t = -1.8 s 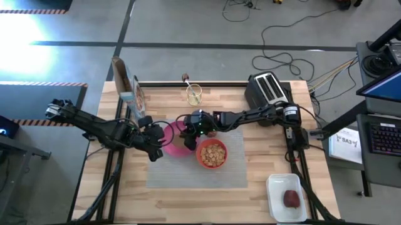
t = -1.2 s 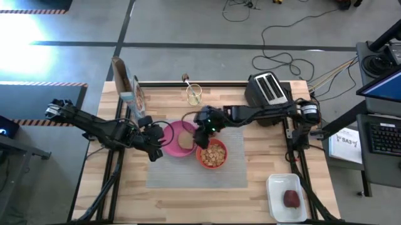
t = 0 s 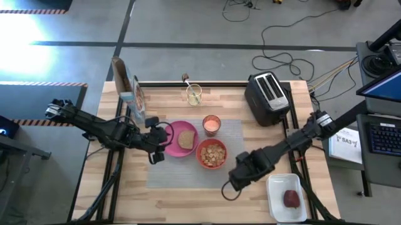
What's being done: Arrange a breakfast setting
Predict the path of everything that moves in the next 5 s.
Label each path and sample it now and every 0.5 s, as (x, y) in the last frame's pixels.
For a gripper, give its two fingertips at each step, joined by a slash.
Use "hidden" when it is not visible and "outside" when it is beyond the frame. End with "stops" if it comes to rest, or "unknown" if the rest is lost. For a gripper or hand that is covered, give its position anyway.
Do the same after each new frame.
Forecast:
robot's right gripper: (246, 180)/(251, 178) (264, 198)/(274, 196) (283, 206)/(293, 203) (285, 202)/(294, 198) (287, 204)/(297, 200) (288, 204)/(297, 200) (285, 200)/(293, 194) (285, 196)/(292, 190) (286, 195)/(291, 190) (287, 201)/(290, 197) (281, 201)/(283, 198)

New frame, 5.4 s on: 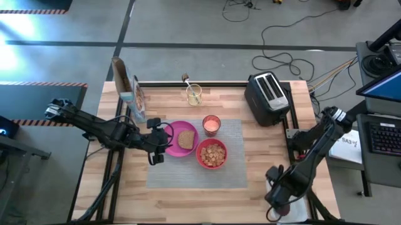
dark red apple: (282, 207) (286, 207) (286, 207) (293, 211) (292, 211) hidden hidden hidden hidden hidden (271, 182)
robot's right gripper: (284, 192)/(284, 192) (279, 200)/(281, 198) (279, 206)/(285, 200) (280, 213)/(285, 204) (285, 213)/(289, 204) (291, 219)/(294, 208) (292, 217)/(294, 207) (288, 212)/(288, 204) (289, 215)/(290, 209) (287, 205)/(289, 199) (283, 190)/(285, 184)

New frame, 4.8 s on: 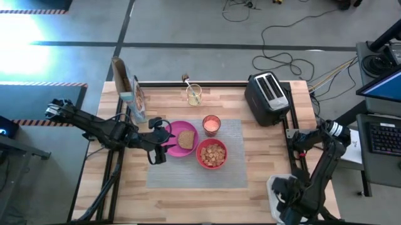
dark red apple: (279, 186) (258, 174) (248, 157) (239, 139) (235, 131) (234, 132) (233, 135) (231, 135) (229, 134) stops
robot's right gripper: (288, 191)/(290, 186) (262, 179)/(264, 174) (233, 146)/(237, 142) (237, 136)/(241, 134) (236, 136)/(240, 134) (233, 137)/(237, 135) (233, 140)/(237, 138) (230, 142)/(237, 139) (228, 141)/(236, 136) (227, 124)/(235, 120) (211, 113)/(217, 107)

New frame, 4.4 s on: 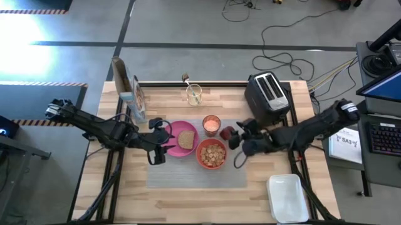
robot's right gripper: (229, 127)/(236, 123) (215, 114)/(222, 109) (196, 101)/(203, 96) (191, 92)/(198, 88) (188, 88)/(194, 84) (191, 88)/(196, 84) (189, 85)/(194, 81) (191, 83)/(197, 80) (190, 85)/(195, 82) (192, 82)/(193, 82) (191, 83)/(192, 83)

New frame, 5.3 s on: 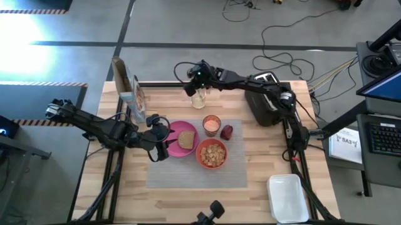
metal spoon with light blue handle: (198, 87) (211, 105) (224, 123) (233, 147) (237, 159) (238, 165) (237, 160) stops
robot's right gripper: (193, 79)/(194, 79) (200, 75)/(200, 75) (214, 111)/(214, 111) (226, 138)/(226, 137) (231, 155)/(231, 155) (234, 157)/(234, 157) (232, 152)/(232, 152) (233, 150)/(234, 149) (232, 152)/(236, 151) (229, 146)/(231, 143) (233, 140)/(233, 136)

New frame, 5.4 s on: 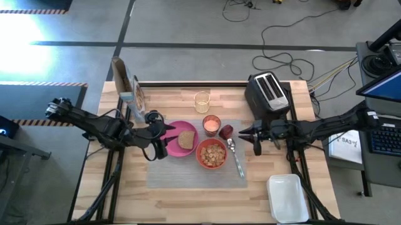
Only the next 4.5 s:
robot's left gripper: (176, 129)/(178, 136) (176, 126)/(178, 134) (176, 126)/(178, 134) (176, 126)/(178, 134) (160, 116)/(162, 123) (151, 111)/(153, 118) (153, 121)/(155, 128) (154, 127)/(155, 133) (148, 121)/(149, 127) (139, 113)/(140, 118)

